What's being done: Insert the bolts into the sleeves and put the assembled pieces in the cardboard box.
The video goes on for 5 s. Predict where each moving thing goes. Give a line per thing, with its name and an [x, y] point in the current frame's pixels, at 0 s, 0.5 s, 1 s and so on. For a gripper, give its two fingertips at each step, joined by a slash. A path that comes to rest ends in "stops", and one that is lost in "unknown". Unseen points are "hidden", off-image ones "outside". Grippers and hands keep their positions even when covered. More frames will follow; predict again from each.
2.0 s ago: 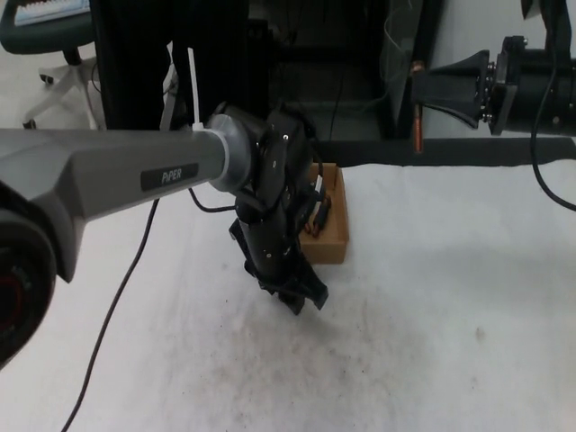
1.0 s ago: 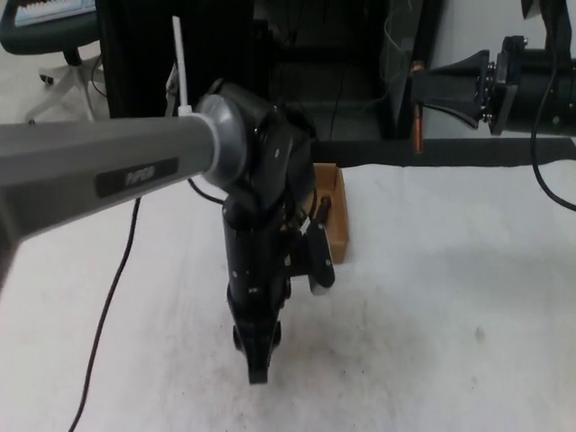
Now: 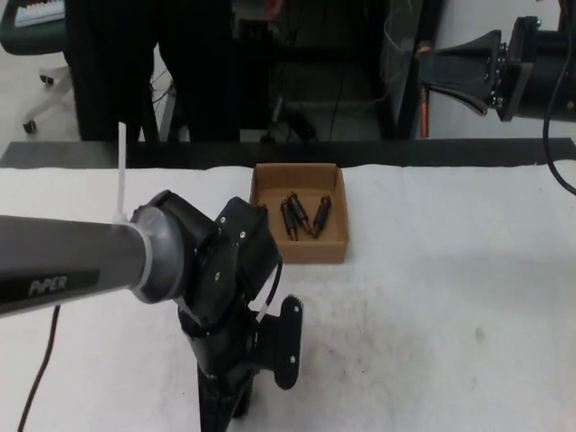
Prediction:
copper-colored bolt: [424, 89] [424, 90] [425, 87] [429, 81] [434, 72] stops
left gripper: [239, 396]/[239, 417] [247, 389]/[246, 418] [244, 399]/[265, 413] [239, 413]/[278, 416] [228, 418]/[265, 428] [243, 426]/[278, 430] [251, 430]/[276, 430] [264, 430]/[279, 430] [283, 430]/[295, 430] [282, 430]/[293, 430] [282, 425]/[292, 429]
right gripper: [421, 63]/[420, 73] [421, 64]/[420, 74] [423, 61]/[422, 71] [427, 53]/[425, 63] [431, 42]/[429, 52] stops

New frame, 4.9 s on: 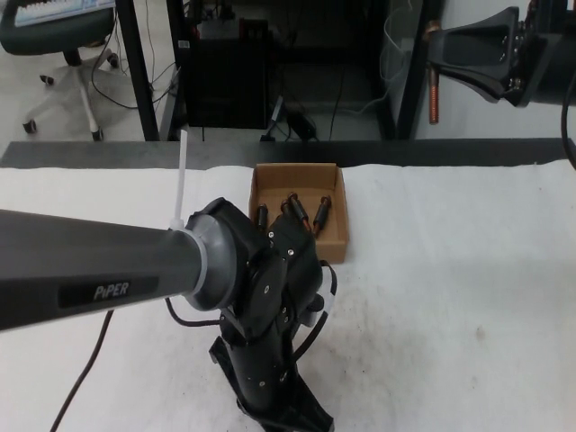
copper-colored bolt: [434, 72] [434, 72] [384, 74] [334, 77] [284, 79] [297, 61] [332, 46] [349, 44] [349, 47] stops
left gripper: [279, 429]/[290, 430] [292, 407]/[301, 417] [292, 363]/[301, 376] [292, 319]/[301, 335] [292, 274]/[301, 293] [236, 305]/[243, 321] [194, 386]/[202, 397] [184, 424]/[192, 430] [178, 426]/[186, 430] [171, 421]/[178, 430] [171, 411]/[178, 424]
right gripper: [431, 42]/[429, 52] [431, 43]/[429, 53] [380, 45]/[378, 56] [329, 47]/[327, 59] [278, 49]/[276, 61] [289, 30]/[286, 43] [329, 17]/[326, 29] [347, 16]/[345, 28] [347, 19]/[345, 31] stops

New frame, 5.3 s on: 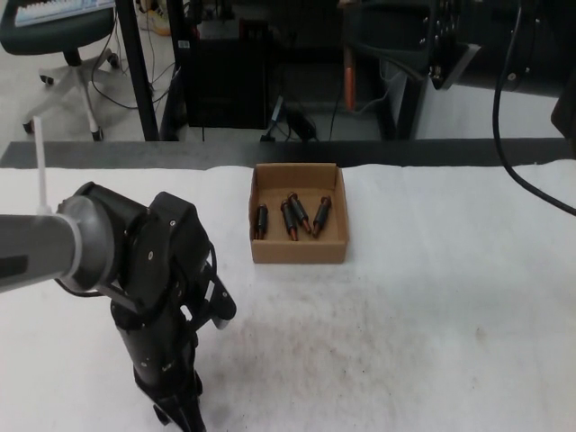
copper-colored bolt: [349, 49] [349, 49] [353, 47] [361, 43] [369, 39] [332, 36] [274, 109] [273, 114] [272, 107] [262, 119] [262, 127]
black cylindrical sleeve: hidden hidden hidden hidden [290, 198] [285, 208] [287, 206] [285, 203] [273, 194] stops
left gripper: [174, 406]/[181, 419] [175, 404]/[183, 416] [194, 371]/[201, 383] [237, 291]/[244, 303] [279, 211]/[286, 224] [284, 206]/[292, 220] [286, 204]/[294, 218] [285, 201]/[293, 215] [272, 192]/[280, 205] stops
right gripper: [347, 21]/[345, 32] [347, 21]/[345, 32] [351, 19]/[348, 31] [360, 15]/[356, 27] [368, 12]/[365, 23] [332, 16]/[328, 21] [267, 84]/[266, 95] [266, 88]/[265, 100] [265, 80]/[264, 92] [254, 92]/[253, 104] [254, 101]/[253, 113]

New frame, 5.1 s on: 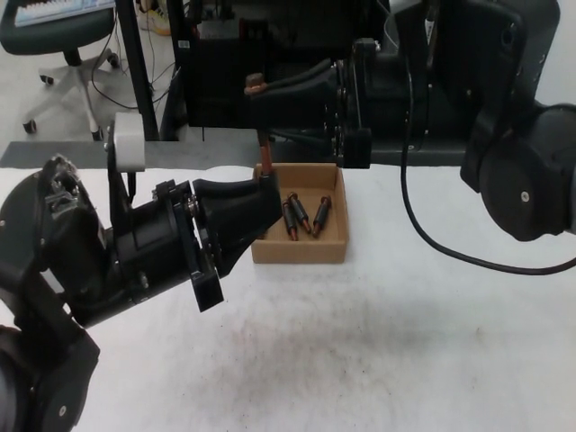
copper-colored bolt: [262, 129] [264, 157] [268, 173] [272, 206] [275, 197] [285, 164] [291, 163] [291, 194] [288, 206] [282, 214] [282, 214]
black cylindrical sleeve: [271, 196] [270, 197] [270, 197] [271, 199] [275, 191] [285, 160] [291, 161] [291, 193] [287, 206] [279, 217] [279, 217]
left gripper: [270, 193]/[278, 207] [269, 194]/[277, 208] [269, 194]/[277, 208] [270, 195]/[278, 209] [274, 186]/[282, 200] [283, 155]/[291, 167] [287, 156]/[296, 165] [284, 183]/[298, 193] [281, 172]/[300, 185] [273, 113]/[290, 126] [209, 87]/[228, 121]
right gripper: [254, 103]/[253, 114] [256, 132]/[255, 144] [258, 149]/[257, 163] [261, 125]/[258, 155] [277, 56]/[274, 72] [322, 57]/[319, 70] [348, 58]/[346, 69] [348, 59]/[346, 71] [348, 61]/[345, 73] [350, 56]/[347, 68] [462, 48]/[457, 61]

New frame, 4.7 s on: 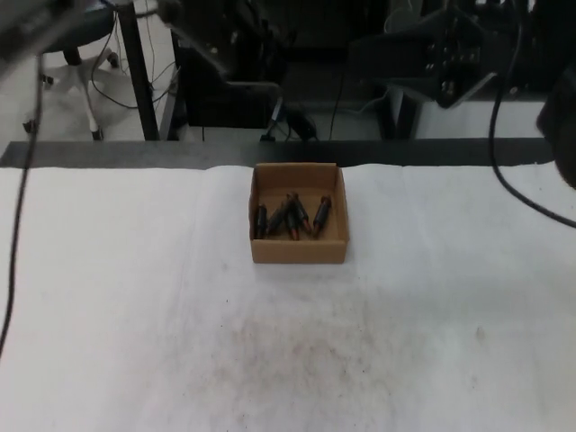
left gripper: [266, 69]/[282, 82] [171, 99]/[193, 147] [138, 221]/[153, 248] [104, 342]/[112, 348] [105, 359]/[113, 366] [101, 350]/[110, 355] [75, 315]/[87, 323] [54, 293]/[68, 302] [69, 338]/[82, 346] [85, 383]/[96, 390] [93, 418]/[103, 423]
right gripper: [352, 50]/[349, 63] [535, 46]/[528, 59] [551, 212]/[550, 224] [567, 379]/[572, 388] [561, 391]/[566, 400] [555, 361]/[554, 372] [559, 342]/[553, 354] [566, 331]/[555, 341] [569, 326]/[559, 338] [572, 322]/[563, 334] [574, 318]/[566, 331]

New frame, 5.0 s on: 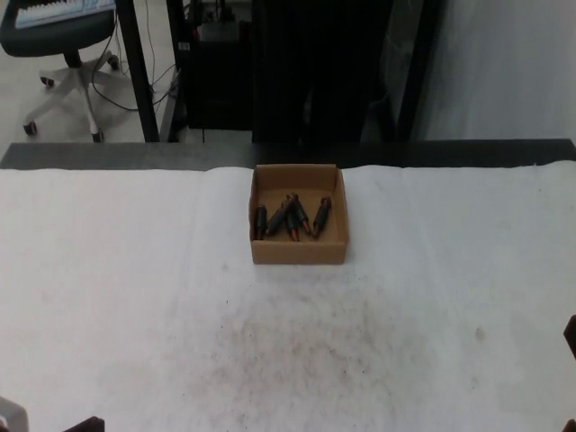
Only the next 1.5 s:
right gripper: [574, 318]/[566, 331] [574, 318]/[566, 331] [561, 382]/[551, 393] outside

